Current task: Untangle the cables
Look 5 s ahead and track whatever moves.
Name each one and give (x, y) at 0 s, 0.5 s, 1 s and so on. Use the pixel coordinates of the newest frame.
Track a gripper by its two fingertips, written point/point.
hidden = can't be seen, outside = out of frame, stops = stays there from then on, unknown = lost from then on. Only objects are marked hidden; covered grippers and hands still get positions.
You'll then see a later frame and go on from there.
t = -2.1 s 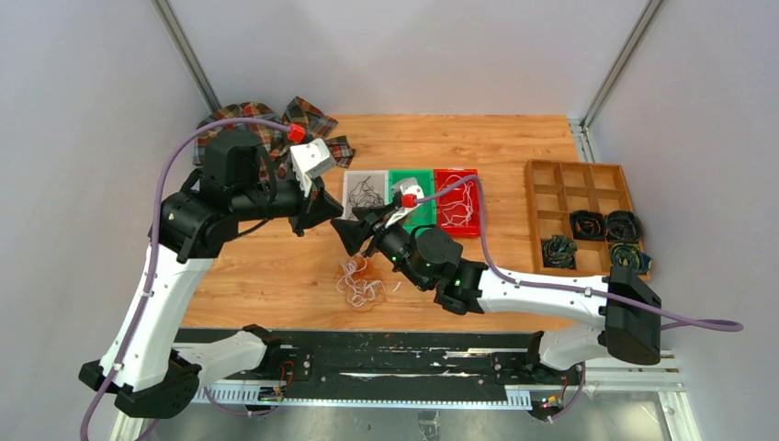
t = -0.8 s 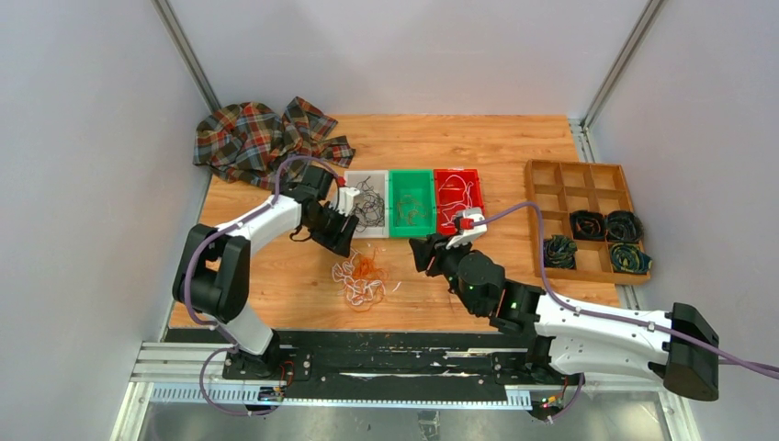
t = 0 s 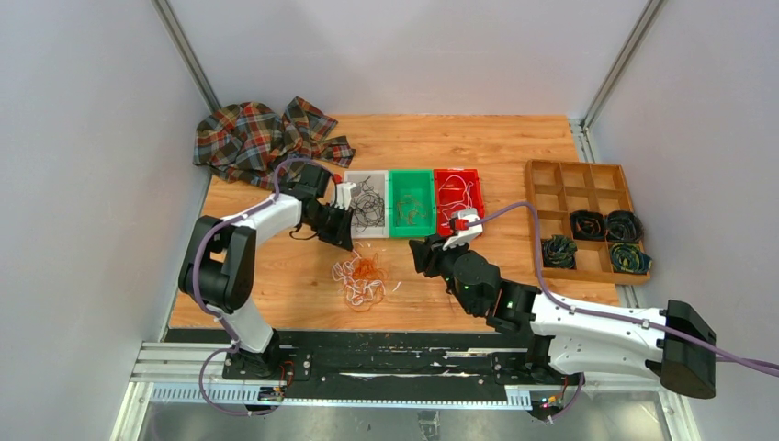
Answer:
long white cable: (348, 272) (352, 257) (353, 249) (353, 249) (366, 238) (371, 237) (370, 239) (370, 239) (370, 241) (363, 229) (357, 230)
thin orange cable: (362, 268) (362, 262) (361, 258) (362, 255) (373, 249) (380, 246) (381, 246) (381, 246) (381, 247) (365, 238) (360, 240)
coiled orange cable: (365, 275) (367, 275) (367, 272) (367, 267) (372, 270) (377, 276) (377, 278) (377, 278) (376, 279) (367, 258) (363, 252)
robot's left gripper: (350, 248)/(352, 248) (350, 224)/(351, 224) (356, 225)/(356, 225) (356, 233)/(356, 234) (348, 233)/(356, 251) (356, 231)/(362, 239) (358, 234)/(365, 241) (366, 233)/(368, 235) (366, 236)/(369, 239) (363, 230)/(363, 230) (344, 208)/(344, 208)
robot's right gripper: (411, 239)/(425, 236) (391, 238)/(411, 231) (359, 237)/(378, 227) (361, 228)/(362, 228) (378, 218)/(379, 217) (381, 220)/(381, 219) (382, 220)/(383, 220) (381, 221)/(382, 221) (381, 221)/(382, 221) (383, 221)/(386, 220) (401, 218)/(425, 211)

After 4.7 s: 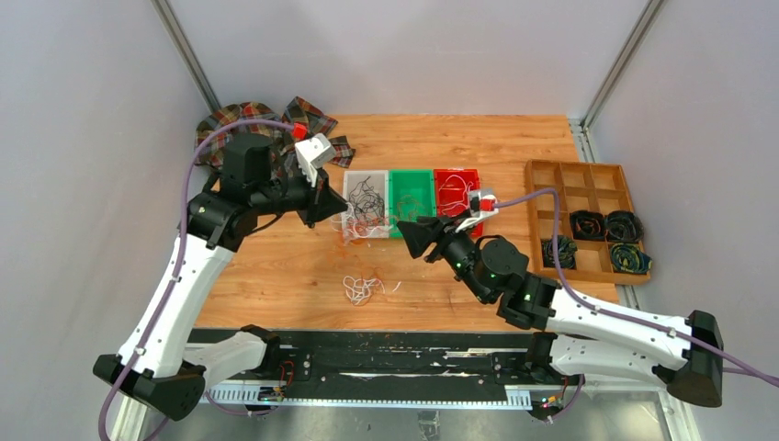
long white cable: (359, 223) (354, 236) (346, 234) (348, 234) (350, 230) (358, 219) (349, 204) (328, 189) (309, 182) (314, 196) (323, 203)
thin orange cable: (357, 233) (363, 247) (354, 248) (353, 245) (356, 246) (369, 246) (381, 250) (360, 247) (313, 237) (329, 236) (358, 244)
coiled orange cable: (362, 246) (364, 258) (357, 261) (358, 256) (367, 262) (377, 267) (391, 269) (403, 271) (409, 272) stops
robot's left gripper: (347, 205)/(348, 206) (345, 212)/(345, 212) (347, 211)/(347, 212) (352, 218)/(352, 218) (357, 220)/(357, 220) (351, 201)/(351, 201) (325, 165)/(325, 165) (260, 89)/(261, 89) (279, 105)/(279, 106) (298, 136)/(298, 137) (299, 141)/(299, 141)
robot's right gripper: (399, 221)/(416, 216) (372, 221)/(396, 209) (348, 228)/(368, 213) (349, 217)/(364, 208) (345, 215)/(358, 208) (354, 231)/(366, 225) (378, 259)/(386, 256) (394, 281)/(405, 277) (380, 253)/(402, 242) (343, 226)/(363, 206) (342, 230)/(344, 228)

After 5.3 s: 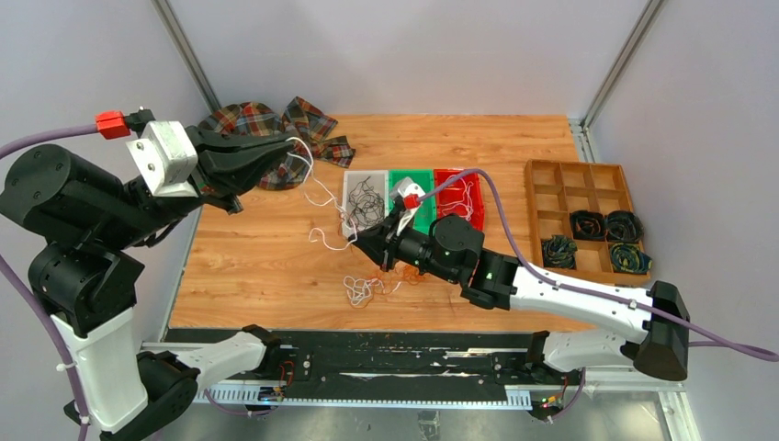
long white cable: (324, 202) (298, 166) (243, 115) (189, 110) (164, 105) (200, 140) (260, 184) (270, 196) (256, 208) stops
thin orange cable: (369, 249) (380, 234) (389, 217) (421, 215) (445, 205) (453, 205) (440, 184) (430, 159) (414, 163) (404, 178) (407, 185)
robot's left gripper: (293, 136)/(294, 136) (241, 77)/(242, 77) (150, 25)/(150, 25) outside outside outside (247, 140)/(247, 140) (239, 153)/(239, 153) (230, 157)/(231, 157) stops
robot's right gripper: (348, 238)/(349, 237) (376, 251)/(376, 250) (426, 249)/(427, 249) (461, 245)/(462, 245) (506, 216)/(507, 216) (515, 222)/(516, 222) (485, 154)/(486, 154) (449, 145)/(450, 145) (428, 146)/(429, 146) (426, 126)/(427, 126) (431, 148)/(432, 148)

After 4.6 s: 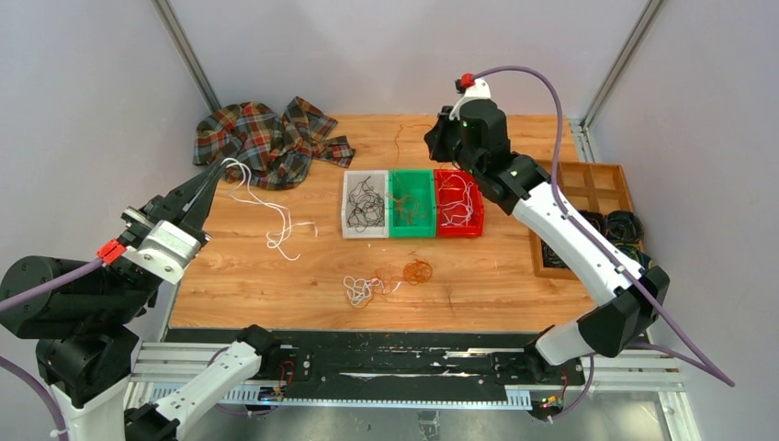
long white cable: (264, 213) (257, 205) (252, 207) (252, 206) (252, 204) (251, 203) (248, 204) stops
thin orange cable: (403, 183) (409, 186) (409, 194) (408, 196) (408, 198) (409, 201) stops
robot's left gripper: (227, 156)/(228, 156) (225, 156)/(225, 156) (220, 156)/(220, 156) (218, 154)/(218, 154) (221, 154)/(222, 154) (218, 154)/(218, 154) (213, 153)/(214, 154) (209, 153)/(210, 153) (202, 153)/(203, 153) stops
robot's right gripper: (426, 137)/(427, 137) (426, 155)/(427, 155) (410, 172)/(411, 172) (405, 178)/(406, 178) (409, 186)/(420, 188) (384, 150)/(401, 149) (395, 162)/(410, 159) (401, 155)/(407, 155) (400, 154)/(414, 156) (401, 161)/(413, 163) (405, 160)/(406, 160)

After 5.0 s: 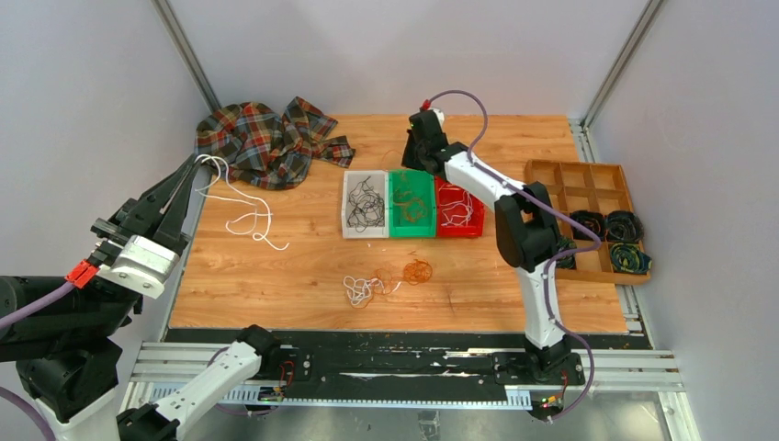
long white cable: (242, 206) (242, 205) (242, 205) (243, 206) (252, 209) (295, 229) (312, 249) (310, 244) (392, 207) (450, 198) (459, 206)
robot's left gripper: (201, 152)/(202, 152) (202, 152)/(202, 152) (202, 153)/(203, 153) (202, 153)/(203, 153) (216, 155)/(217, 156) (275, 181)/(276, 181) (302, 205)/(303, 206) (296, 207)/(297, 207) (277, 188)/(301, 225) (277, 193)/(302, 236) (276, 193)/(301, 237)
robot's right gripper: (405, 160)/(406, 161) (412, 167)/(413, 167) (420, 198)/(421, 198) (411, 179)/(414, 178) (409, 178)/(424, 176) (396, 162)/(421, 154) (315, 240)/(325, 207) (297, 246)/(299, 237) (360, 192)/(361, 191) (469, 178)/(470, 178) (469, 183)/(470, 183)

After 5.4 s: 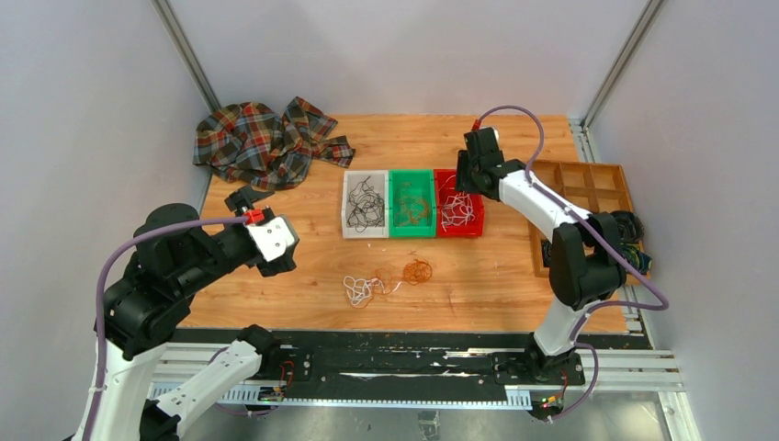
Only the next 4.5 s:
bunched white cable: (362, 290) (362, 290) (362, 290) (362, 290) (362, 288) (364, 283) (363, 269) (361, 250) stops
robot's left gripper: (276, 193)/(301, 236) (286, 202)/(307, 245) (326, 257)/(324, 290) (342, 277)/(333, 303) (351, 272)/(343, 291) (346, 282)/(344, 284) (342, 250)/(342, 251) (341, 234)/(341, 235) (341, 245)/(341, 245) (338, 249)/(338, 250)
robot's right gripper: (460, 186)/(475, 188) (436, 196)/(450, 195) (435, 255)/(443, 253) (442, 254)/(446, 253) (444, 253)/(448, 253) (442, 252)/(452, 251) (432, 247)/(447, 244) (381, 245)/(395, 232) (343, 251)/(355, 234) (349, 240)/(360, 228)

